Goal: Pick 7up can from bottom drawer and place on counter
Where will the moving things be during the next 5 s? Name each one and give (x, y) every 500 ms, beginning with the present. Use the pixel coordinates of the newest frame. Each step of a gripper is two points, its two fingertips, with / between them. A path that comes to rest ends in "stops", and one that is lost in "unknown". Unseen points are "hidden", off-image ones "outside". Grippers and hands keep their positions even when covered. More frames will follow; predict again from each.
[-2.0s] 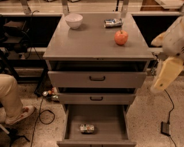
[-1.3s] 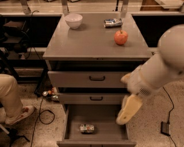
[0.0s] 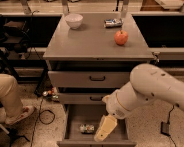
robot gripper: (102, 100)/(97, 140) (104, 106)/(98, 142) (104, 112)/(98, 145) (103, 116)/(98, 145) (102, 115)/(98, 143) (101, 114)/(98, 141) (100, 113)/(98, 140) (98, 113)/(97, 139) (97, 112)/(95, 137) (95, 111)/(94, 135) (92, 113)/(91, 135)

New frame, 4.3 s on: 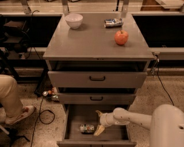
7up can: (87, 129) (87, 129) (87, 129) (87, 129) (87, 128) (87, 128) (87, 128) (91, 127) (96, 125) (99, 123) (101, 121)
robot gripper: (96, 111)/(95, 135) (93, 112)/(92, 135) (89, 115)/(89, 137) (87, 118)/(87, 137) (85, 123)/(85, 135) (85, 123)/(85, 134) (85, 123)/(85, 134) (90, 121)/(90, 133) (95, 119)/(95, 131) (98, 117)/(97, 129) (101, 115)/(100, 127)

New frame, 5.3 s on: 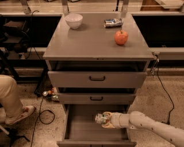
7up can: (103, 119) (105, 117) (107, 114) (107, 109) (107, 102) (105, 97) (107, 92) (112, 81) (114, 69) (114, 62) (114, 54)
robot gripper: (103, 114)/(102, 126) (105, 111)/(104, 124) (106, 107)/(106, 121) (107, 102)/(107, 116) (106, 94)/(106, 109) (104, 89)/(106, 105) (105, 84)/(108, 100) (109, 73)/(112, 89) (111, 61)/(115, 78) (111, 54)/(115, 70) (112, 45)/(115, 62)

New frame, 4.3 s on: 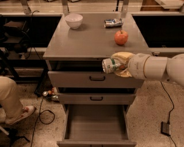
7up can: (114, 65) (114, 57) (114, 48) (112, 40) (106, 34) (99, 35) (94, 36) (91, 37) (90, 38) (90, 39) (90, 40)
robot gripper: (111, 56)/(114, 73) (111, 48)/(115, 65) (112, 40)/(115, 57) (109, 32)/(115, 48) (102, 27)/(111, 42) (95, 28)/(105, 41) (90, 29)/(100, 41) (87, 30)/(97, 42) (86, 31)/(96, 43) (85, 32)/(96, 44) (84, 33)/(96, 45)

